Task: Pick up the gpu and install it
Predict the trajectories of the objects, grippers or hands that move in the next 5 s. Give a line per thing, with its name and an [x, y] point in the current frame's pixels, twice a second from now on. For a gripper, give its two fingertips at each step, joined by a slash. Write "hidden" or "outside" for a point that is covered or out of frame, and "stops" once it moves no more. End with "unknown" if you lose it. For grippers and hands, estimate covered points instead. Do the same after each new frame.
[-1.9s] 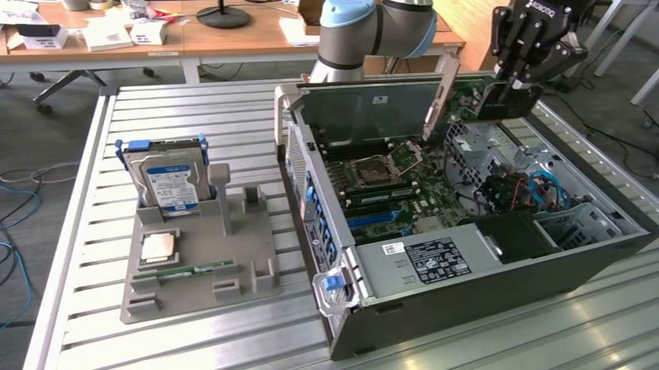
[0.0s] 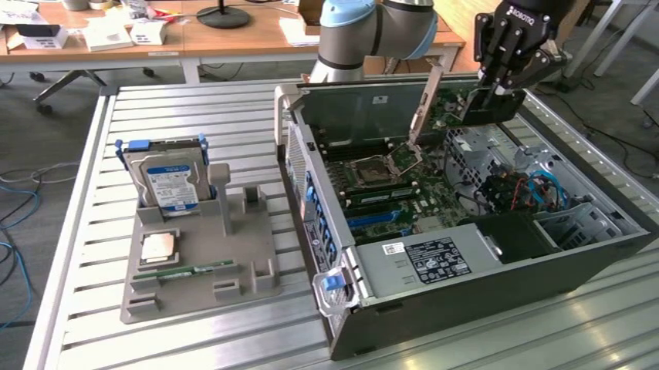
graphics card with metal bracket: [465, 106] [461, 108] [457, 110] [453, 113] [449, 116] [447, 120] [445, 124] [443, 128] [442, 131] [440, 134] [439, 138]
gripper: [480, 99]/[487, 106] [471, 101]/[479, 108] [469, 102]/[476, 109] [467, 104]/[474, 111] [465, 107]/[471, 114] [463, 111]/[469, 118] [461, 115]/[467, 122] [458, 119]/[465, 126] [457, 123]/[463, 130] [455, 126]/[461, 133] [454, 129]/[460, 137]

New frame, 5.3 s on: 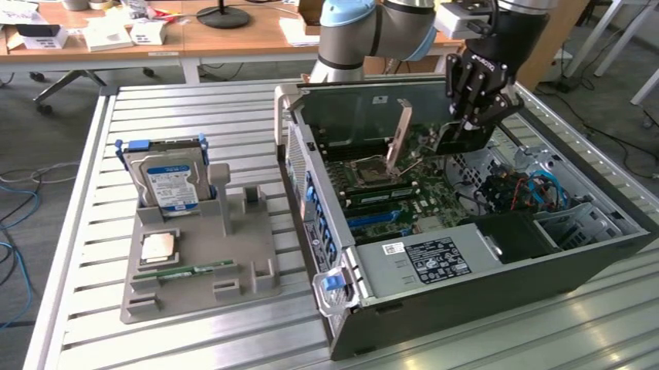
graphics card with metal bracket: [438, 140] [436, 143] [434, 146] [433, 149] [432, 151] [431, 153] [429, 155] [428, 157] [427, 159] stops
gripper: [453, 131]/[459, 138] [451, 134]/[457, 142] [450, 138]/[456, 145] [448, 140]/[454, 147] [447, 143]/[453, 150] [446, 145]/[452, 152] [445, 147]/[451, 154] [444, 149]/[450, 156] [443, 150]/[449, 158] stops

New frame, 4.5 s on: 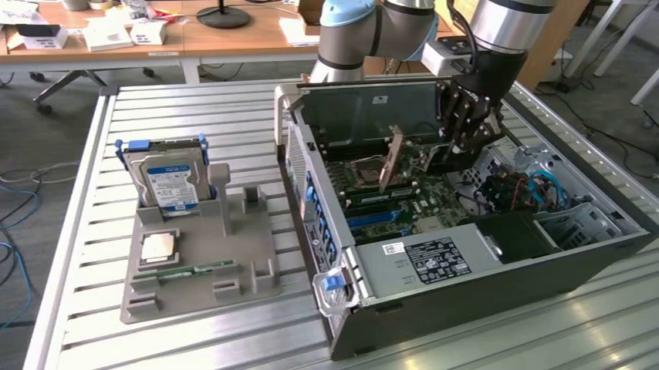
graphics card with metal bracket: [425, 161] [423, 162] [421, 163] [419, 164] [416, 164] [415, 166] [413, 168] [411, 171] [409, 173] stops
gripper: [442, 152]/[448, 159] [442, 154]/[447, 161] [441, 154]/[447, 161] [438, 154]/[443, 161] [434, 155]/[439, 162] [431, 156]/[436, 163] [429, 160]/[434, 167] [426, 163]/[431, 170] stops

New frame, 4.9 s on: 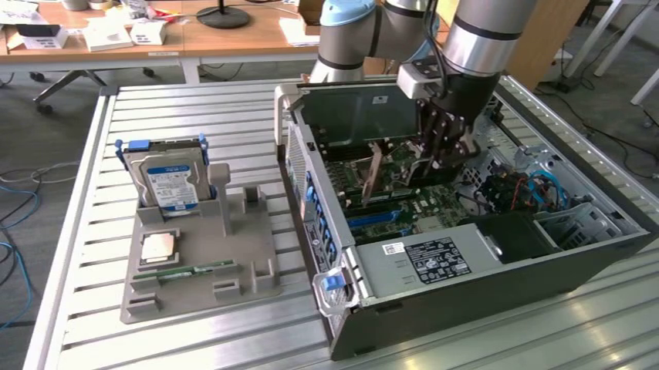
graphics card with metal bracket: [407, 177] [406, 179] [405, 180] [403, 180] [401, 180] [397, 181] [394, 183] [391, 185] stops
gripper: [424, 167]/[429, 174] [423, 169]/[428, 176] [422, 171]/[427, 178] [422, 172]/[426, 179] [418, 172]/[423, 180] [414, 173]/[419, 180] [412, 175]/[417, 182] [411, 177]/[415, 184] [408, 180]/[412, 187] stops

